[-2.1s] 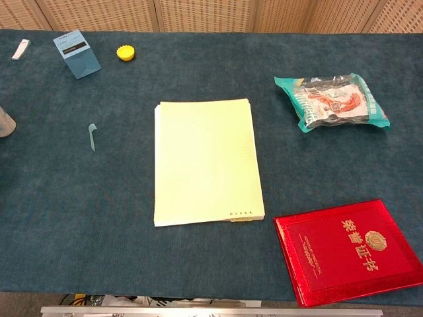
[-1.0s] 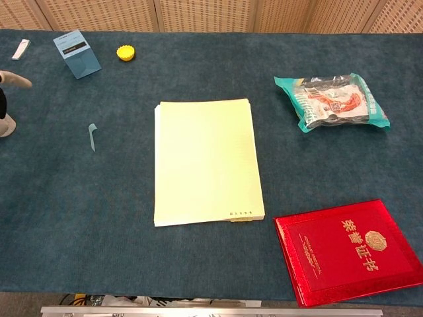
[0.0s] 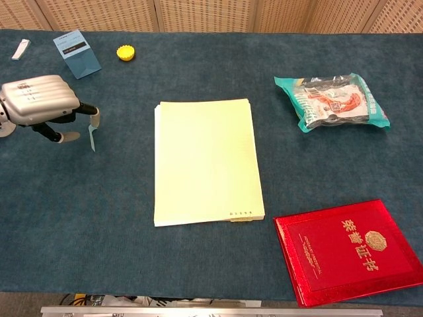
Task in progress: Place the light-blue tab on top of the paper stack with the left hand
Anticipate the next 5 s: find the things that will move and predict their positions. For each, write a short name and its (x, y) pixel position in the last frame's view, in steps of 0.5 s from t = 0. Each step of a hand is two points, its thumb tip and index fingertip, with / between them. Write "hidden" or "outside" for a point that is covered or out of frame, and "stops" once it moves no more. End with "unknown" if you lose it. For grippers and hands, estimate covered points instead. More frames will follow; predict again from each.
light-blue tab: (92, 137) (92, 137) (92, 137) (92, 137) (92, 137) (92, 137) (92, 137) (90, 138) (90, 141) (99, 134) (140, 153)
left robot hand: (80, 135)/(94, 127) (91, 140)/(100, 135) (94, 143)/(102, 139) (91, 145)/(99, 140) (91, 147)/(99, 143) (92, 148)/(98, 145) (94, 148)/(97, 145) (95, 147)/(95, 145) (98, 146)/(96, 143) (107, 139)/(104, 137) (148, 160)/(146, 157)

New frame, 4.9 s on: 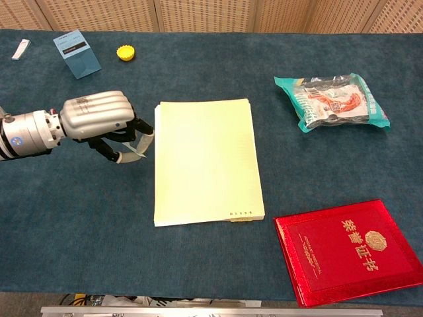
light-blue tab: (133, 149) (170, 166) (181, 171) stops
left robot hand: (141, 157)/(139, 153) (178, 174)/(176, 172) (191, 177)/(189, 174) (186, 177)/(191, 172) (175, 176)/(192, 167) (169, 156)/(194, 132) (177, 166)/(206, 135) (174, 165)/(200, 135) (175, 165)/(199, 137) (177, 164)/(202, 135) (178, 162)/(201, 132)

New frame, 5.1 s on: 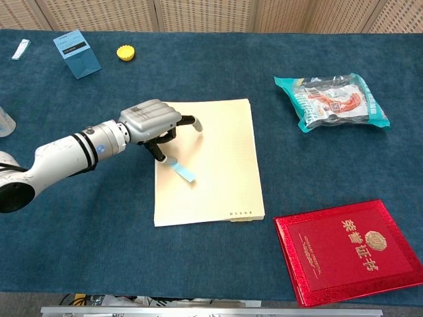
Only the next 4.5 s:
left robot hand: (178, 161)/(201, 131) (178, 166)/(204, 137) (178, 168)/(204, 141) (181, 171)/(207, 142) (182, 168)/(207, 139) (181, 167)/(205, 138) (174, 164)/(198, 135) (162, 148)/(184, 115) (113, 116)/(126, 74) (57, 94)/(61, 43)

